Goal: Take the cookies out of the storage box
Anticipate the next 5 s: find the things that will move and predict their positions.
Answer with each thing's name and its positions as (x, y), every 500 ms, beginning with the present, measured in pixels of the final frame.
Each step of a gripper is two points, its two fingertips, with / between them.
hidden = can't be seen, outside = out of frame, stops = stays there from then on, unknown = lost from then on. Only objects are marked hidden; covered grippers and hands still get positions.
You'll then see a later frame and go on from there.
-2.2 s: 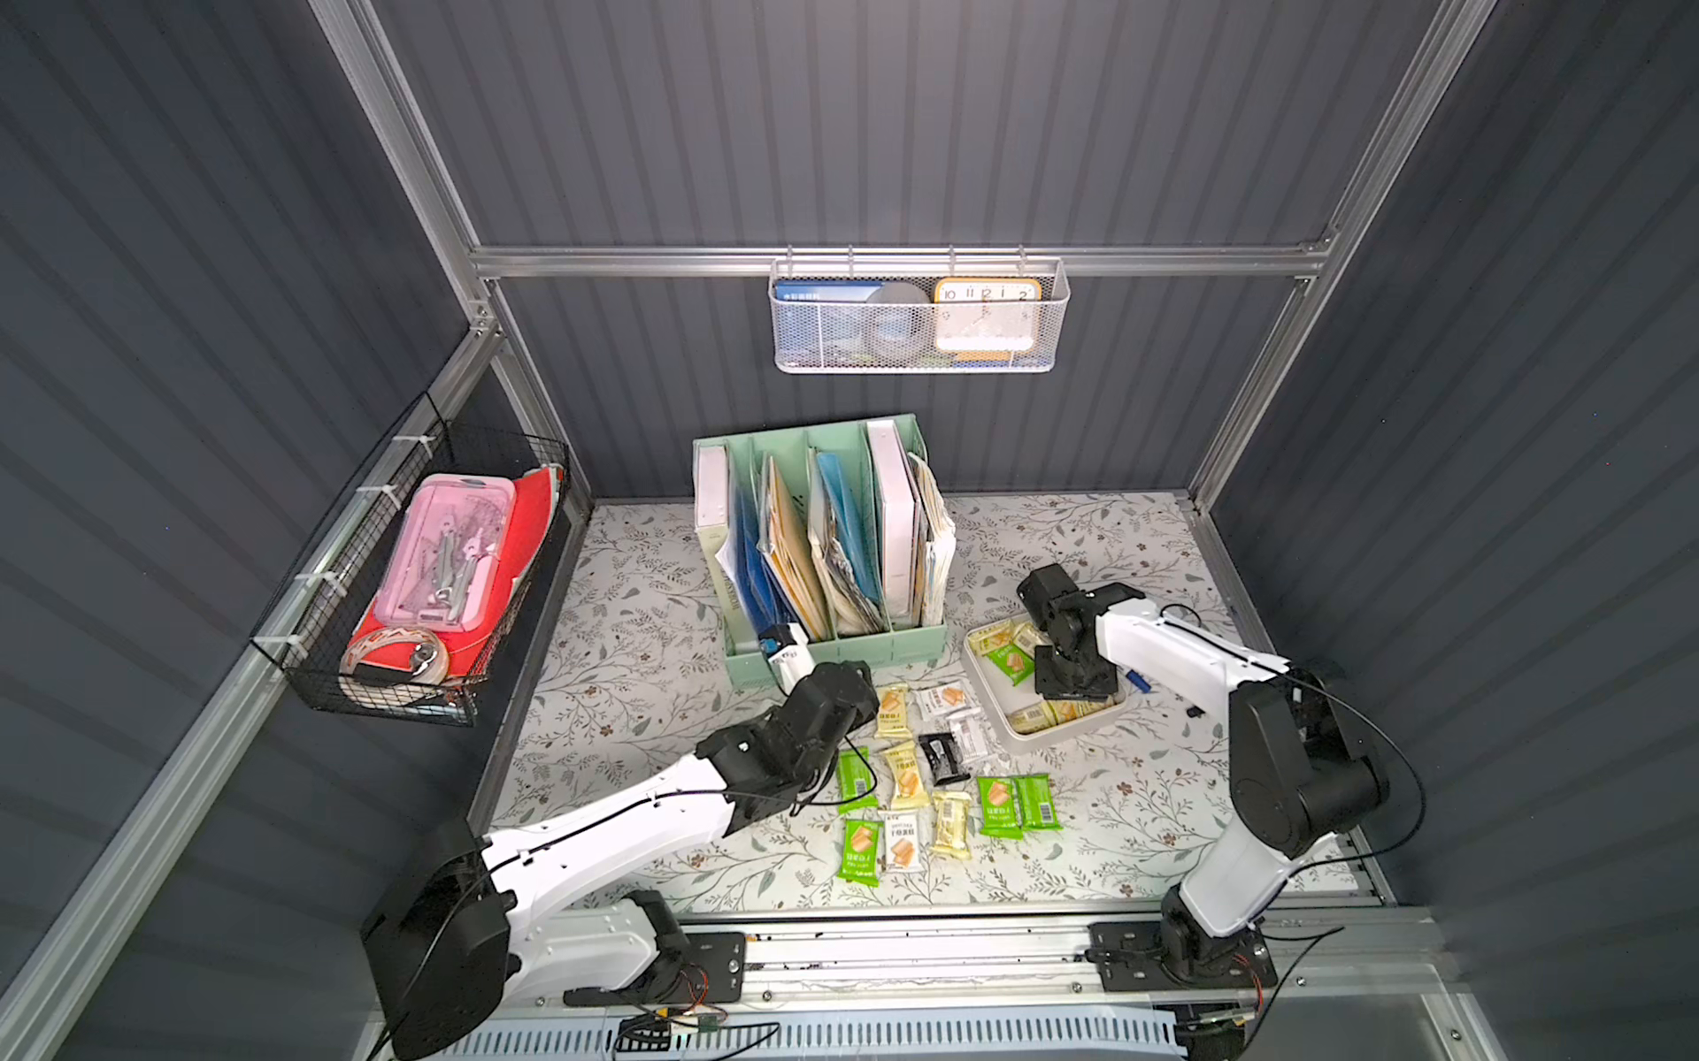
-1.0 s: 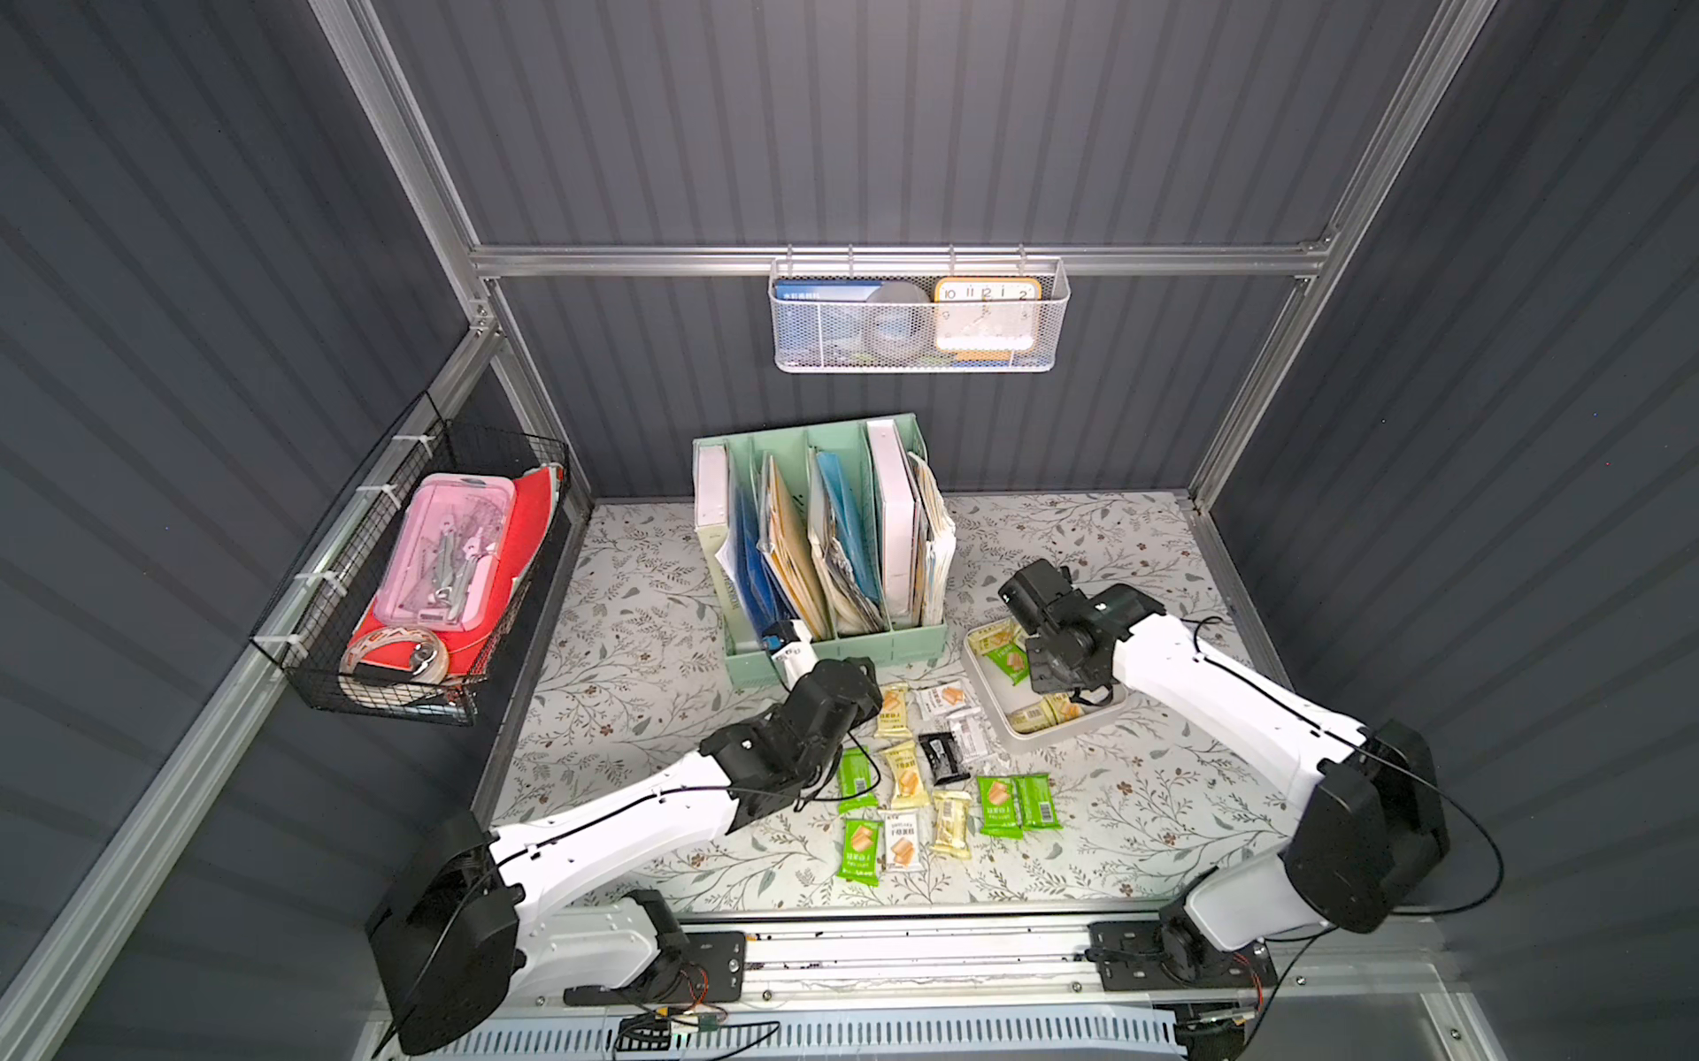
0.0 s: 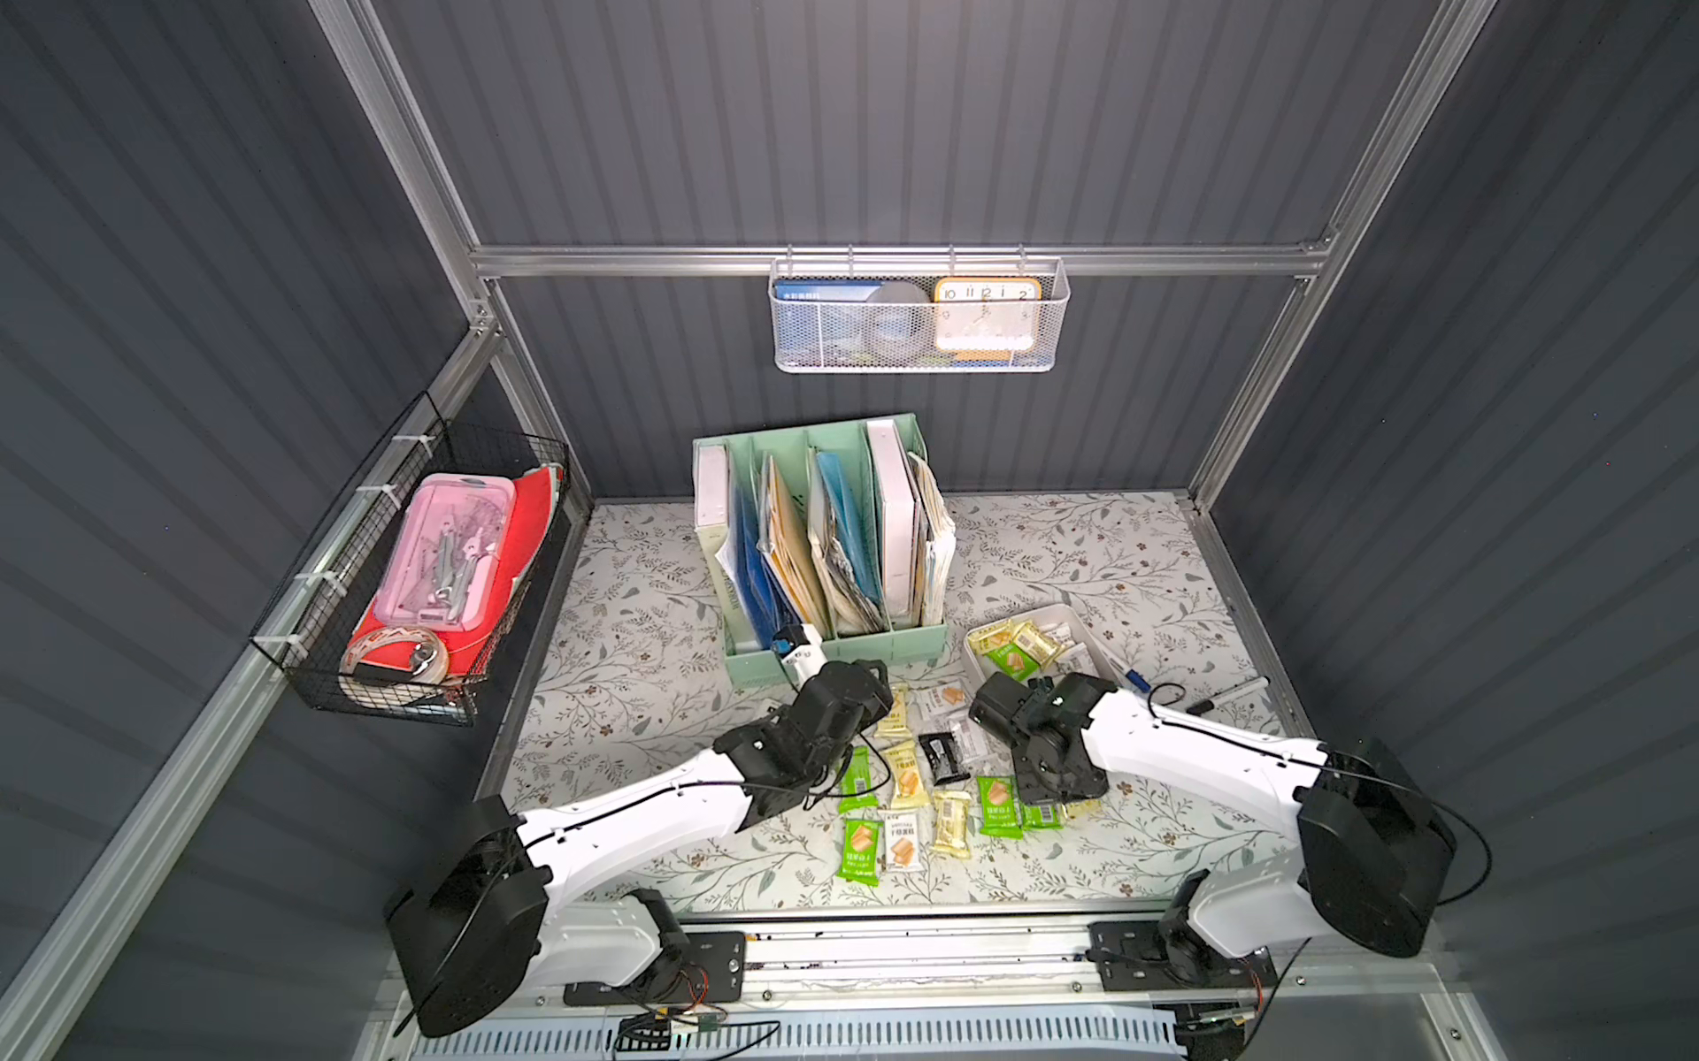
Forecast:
green cookie packet: (1011, 660) (1011, 660) (1011, 660) (1011, 660) (1016, 665) (1017, 666) (1017, 666) (1017, 666) (1025, 684) (1033, 690) hidden
left gripper: (873, 706)/(887, 716) (862, 706)/(875, 716) (843, 706)/(858, 716) (828, 710)/(844, 720) stops
right gripper: (1070, 796)/(1083, 793) (1056, 786)/(1082, 781) (1028, 737)/(1052, 736) (1009, 680)/(1033, 682) (1004, 666)/(1028, 663) (1003, 669)/(1026, 661) (1003, 672)/(1025, 663) (1006, 674)/(1022, 666) (1017, 687)/(1030, 682) (1025, 692)/(1038, 690) (1017, 679)/(1030, 676)

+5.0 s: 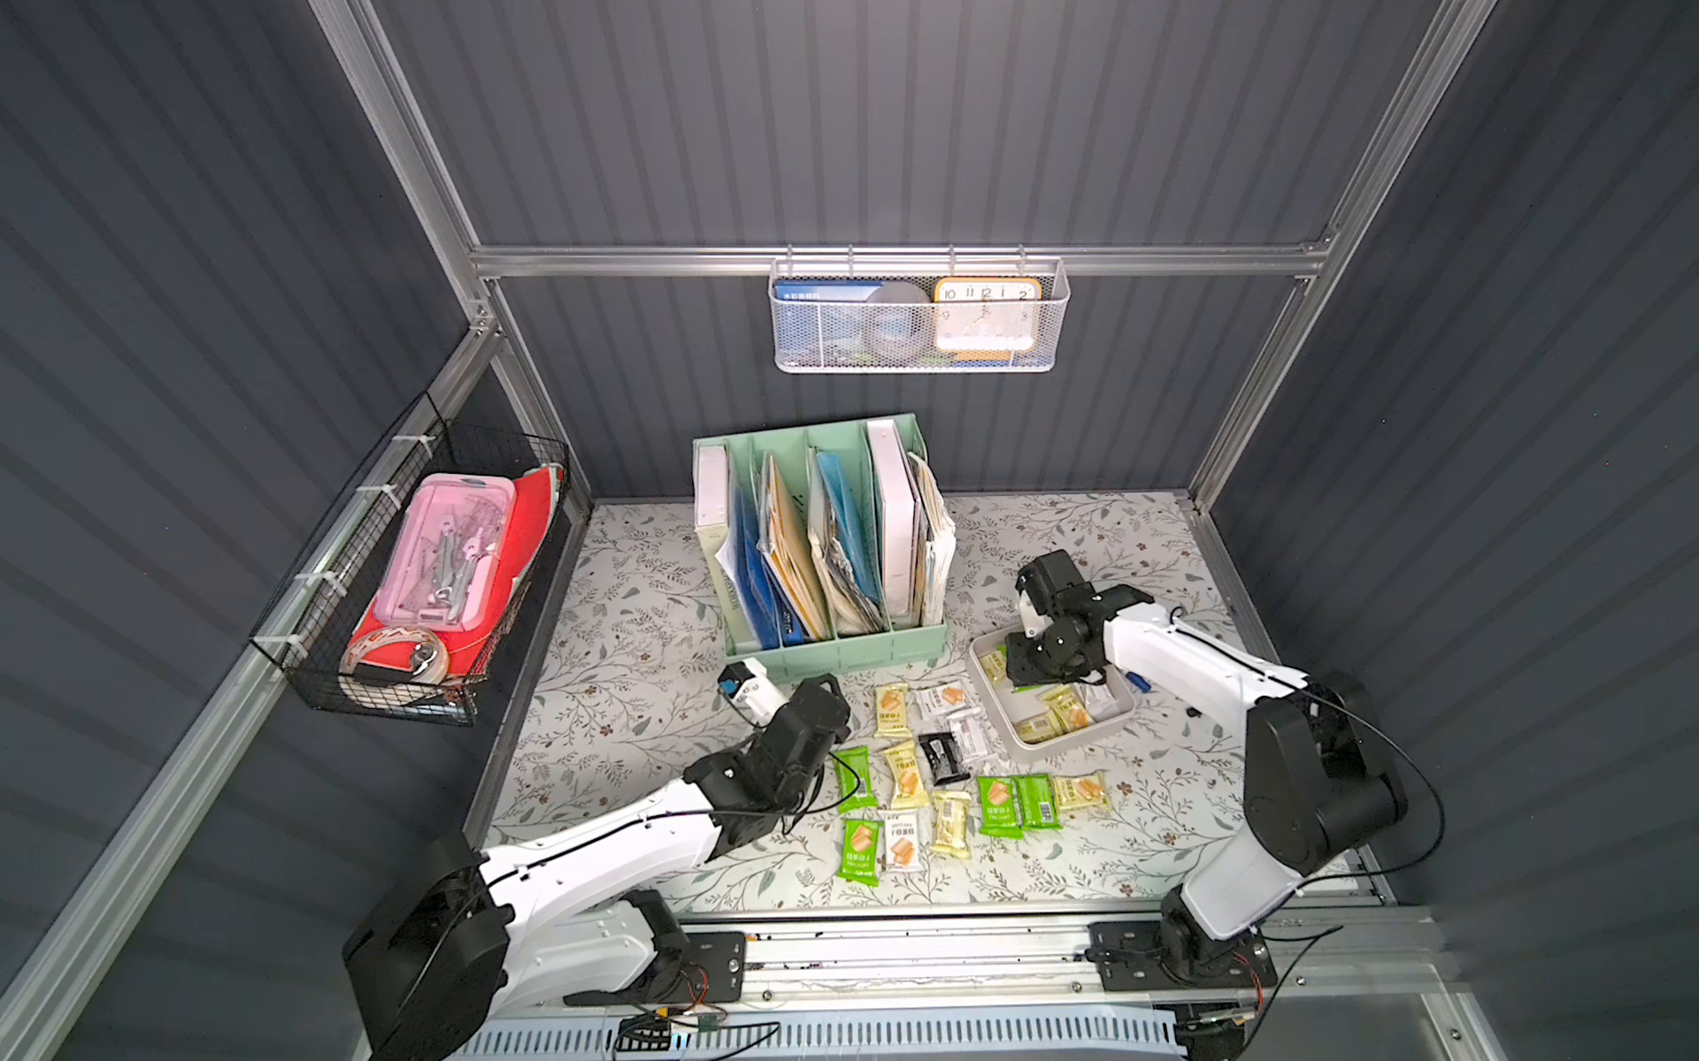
green cookie packet: hidden (932, 711) (852, 761) hidden hidden (815, 798) stops
left gripper: (828, 716)/(844, 727) (783, 700)/(799, 711) (710, 719)/(730, 729) (692, 733)/(714, 743) (721, 721)/(741, 733) (764, 702)/(781, 715) (782, 697)/(798, 710) stops
right gripper: (1017, 679)/(1030, 676) (932, 721)/(942, 716) (834, 786)/(847, 780) (804, 816)/(820, 811) (852, 787)/(871, 778) (985, 706)/(997, 687) (1011, 671)/(1026, 651) (1005, 665)/(1018, 645) (1006, 663)/(1016, 646) (1004, 661)/(1013, 648) (996, 662)/(1003, 651)

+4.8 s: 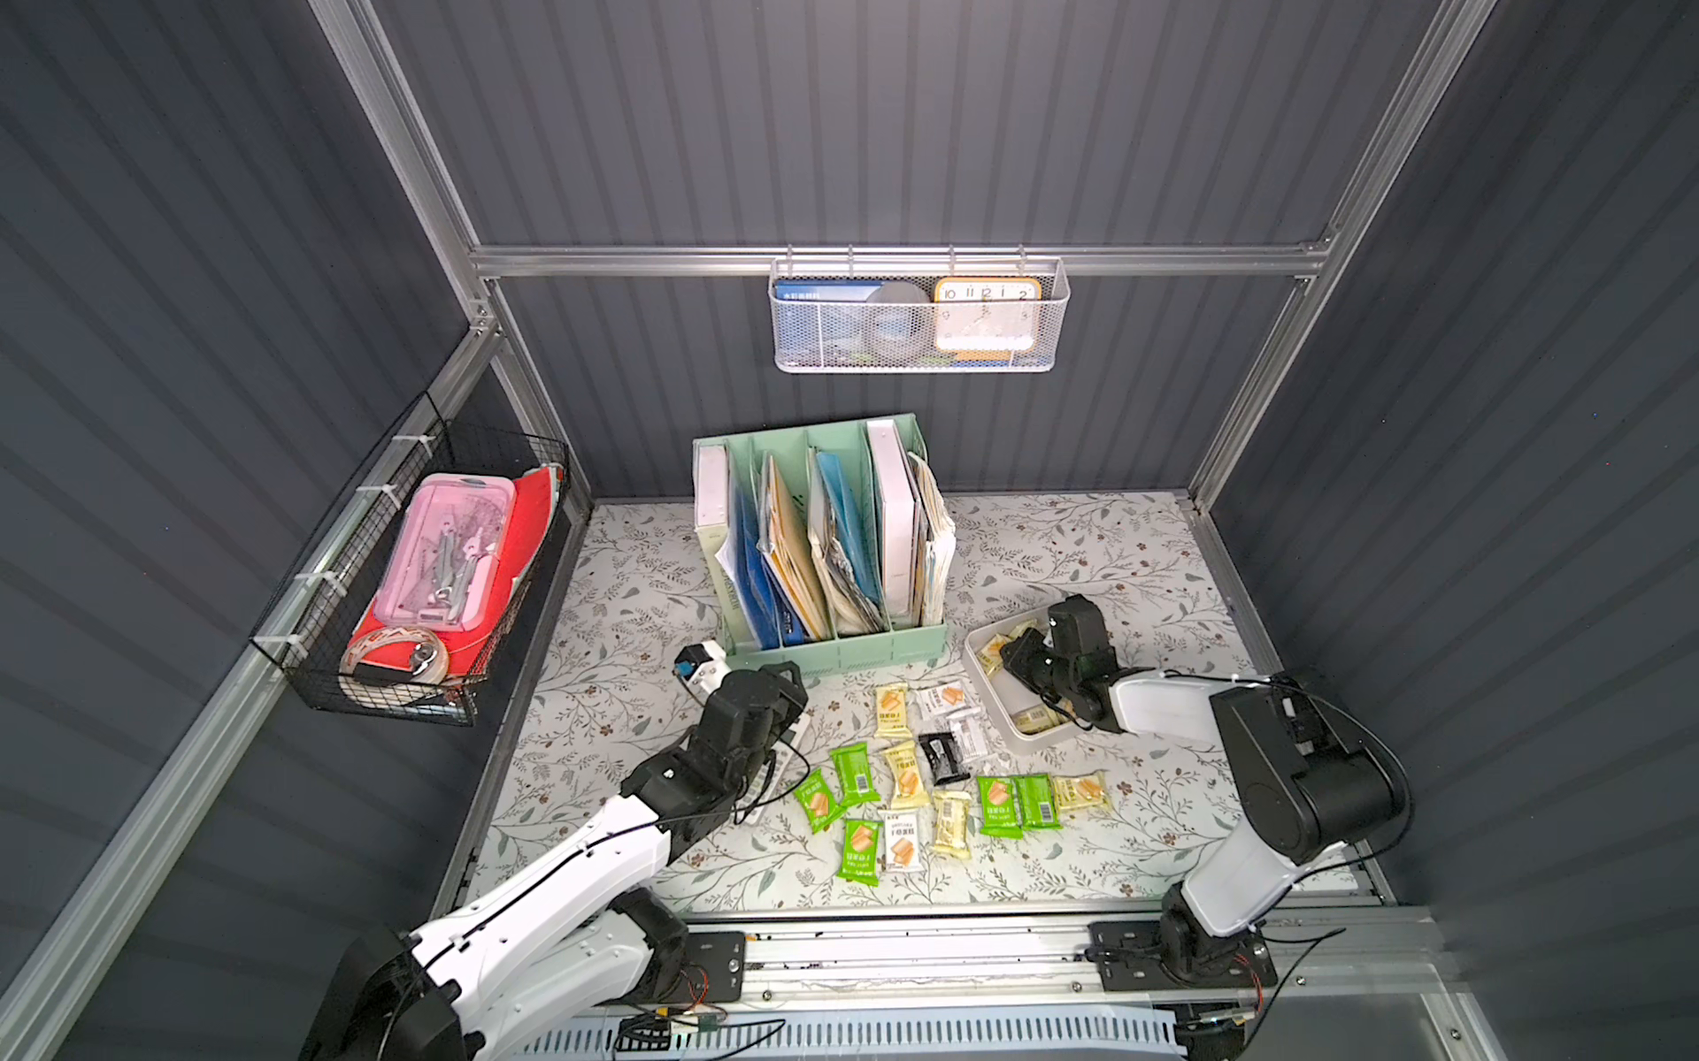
yellow-orange cookie packet: (1001, 653) (975, 662) (925, 683) (858, 707) (847, 706) hidden (847, 706) hidden hidden hidden hidden
left gripper: (786, 695)/(802, 708) (781, 697)/(797, 710) (770, 700)/(787, 714) (757, 708)/(775, 721) (769, 707)/(787, 720) (855, 703)/(871, 716) (990, 687)/(1003, 700) (1046, 653)/(1062, 660) stops
right gripper: (1003, 660)/(1011, 650) (986, 665)/(991, 653) (941, 682)/(944, 669) (874, 706)/(878, 693) (885, 705)/(888, 685) (982, 690)/(982, 666) (1078, 684)/(1080, 660) (1118, 666)/(1123, 645) (1137, 666)/(1146, 645) stops

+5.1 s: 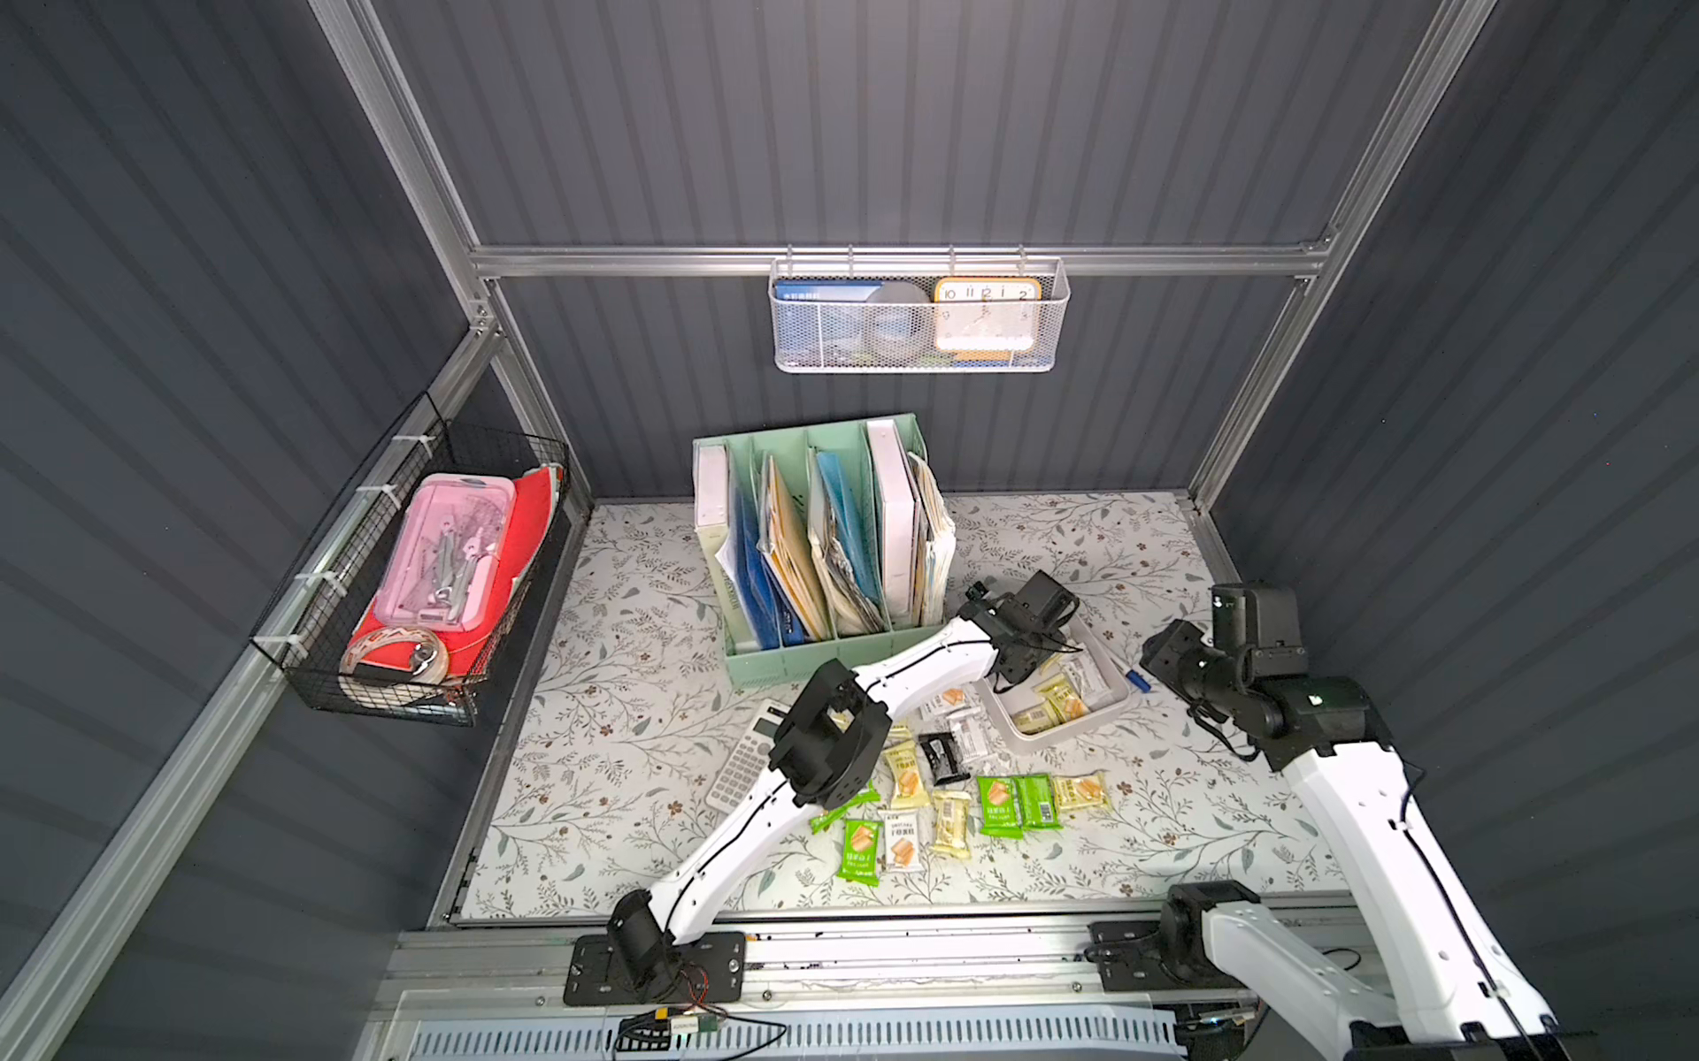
pale yellow cookie packet: (1043, 653) (1043, 653) hidden hidden hidden (812, 867) (806, 875) (796, 877) stops
left gripper: (1041, 658)/(1054, 655) (1041, 658)/(1051, 655) (1052, 660)/(1063, 657) (1042, 651)/(1053, 650) (969, 689)/(980, 691) (863, 800)/(873, 804) (807, 866)/(819, 870) (831, 824)/(847, 825) (863, 723)/(885, 724) (814, 681)/(836, 684) (781, 658)/(802, 663)
right gripper: (1142, 666)/(1152, 645) (1139, 666)/(1150, 645) (1145, 671)/(1151, 650) (1144, 679)/(1149, 657) (1134, 682)/(1140, 660) (1127, 682)/(1133, 660) (1124, 682)/(1131, 660) (1114, 681)/(1123, 659) (1087, 678)/(1101, 668) (1058, 684)/(1081, 689) (1047, 693)/(1077, 693)

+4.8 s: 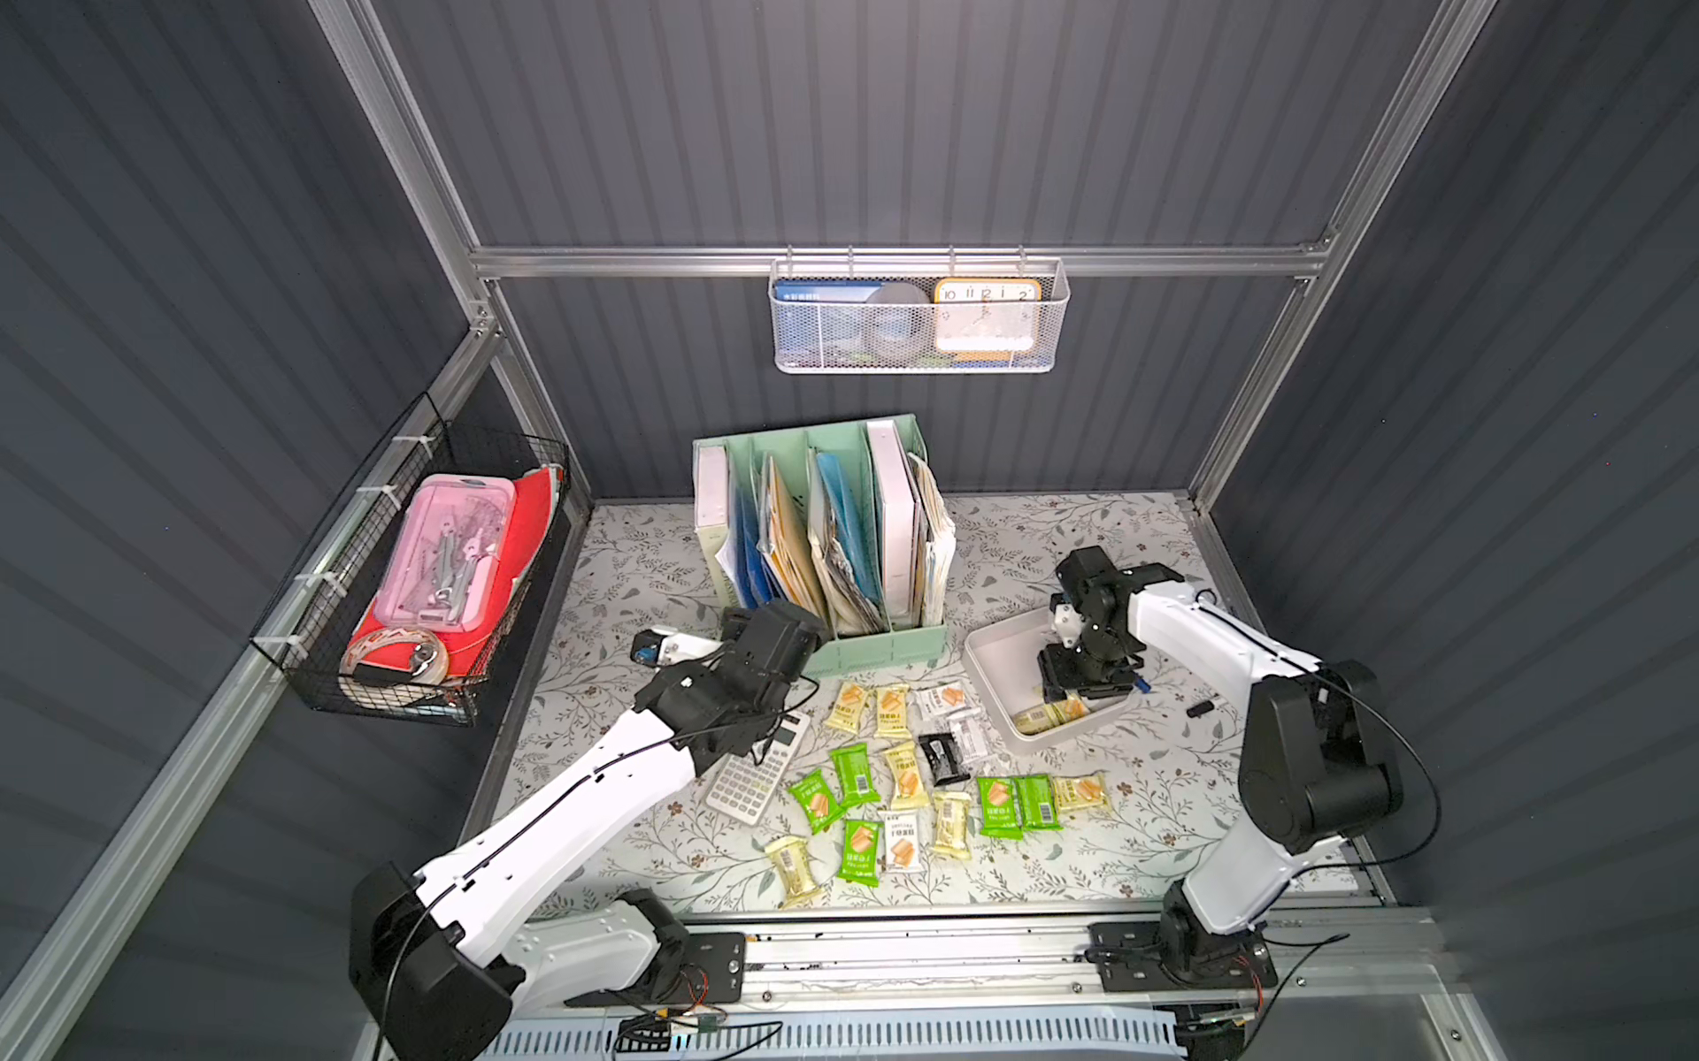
yellow cookie packet: (1067, 703) (1067, 703) (1067, 703) (1065, 701) (1062, 685) (1059, 666) (1102, 727) (1144, 788) stops
left gripper: (794, 663)/(815, 668) (762, 650)/(783, 655) (760, 643)/(781, 648) (759, 636)/(781, 641) (759, 632)/(781, 637) (759, 629)/(781, 634) (765, 611)/(786, 617) (770, 594)/(791, 599) (871, 582)/(892, 590) (906, 573)/(927, 581) (895, 567)/(916, 575)
right gripper: (1049, 695)/(1078, 695) (1043, 690)/(1075, 690) (1043, 696)/(1071, 690) (1048, 693)/(1066, 688) (1049, 676)/(1063, 672) (1049, 655)/(1062, 653) (1096, 711)/(1110, 715) (1144, 766)/(1157, 777) (1126, 718)/(1146, 738) (1092, 661)/(1115, 672) (1053, 668)/(1083, 669)

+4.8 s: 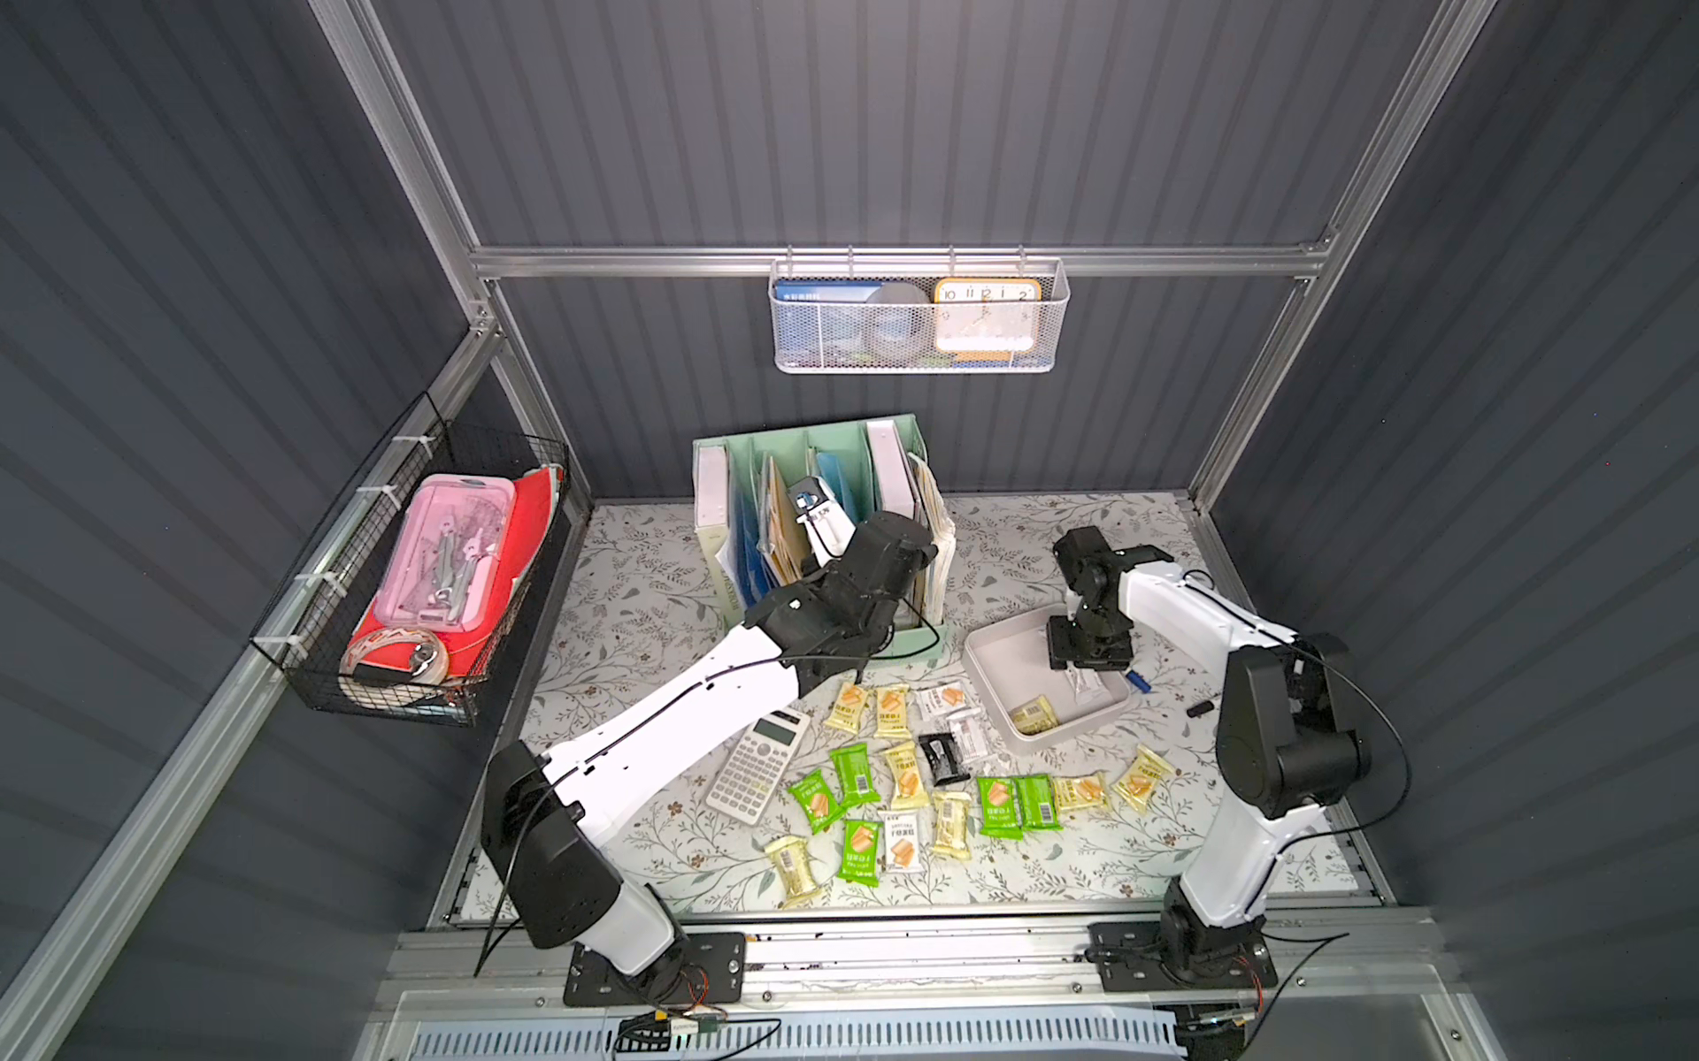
white cookie packet: (1080, 674) (1076, 676) (1067, 678) (1056, 680) (1046, 682) (1055, 682) (1092, 714) (1120, 759) stops
left gripper: (903, 570)/(924, 578) (883, 561)/(904, 569) (874, 561)/(895, 569) (868, 563)/(890, 571) (863, 565)/(884, 573) (865, 565)/(886, 573) (883, 567)/(904, 575) (912, 567)/(934, 576) (941, 574)/(962, 584) (1005, 638)/(1027, 639) (1034, 672)/(1058, 654)
right gripper: (1057, 666)/(1086, 668) (1048, 672)/(1079, 671) (1044, 674)/(1070, 673) (1041, 674)/(1061, 674) (1038, 674)/(1051, 676) (1049, 672)/(1062, 675) (1090, 699)/(1102, 707) (1125, 744)/(1136, 759) (1123, 736)/(1137, 765) (1148, 721)/(1165, 756) (1164, 712)/(1183, 738)

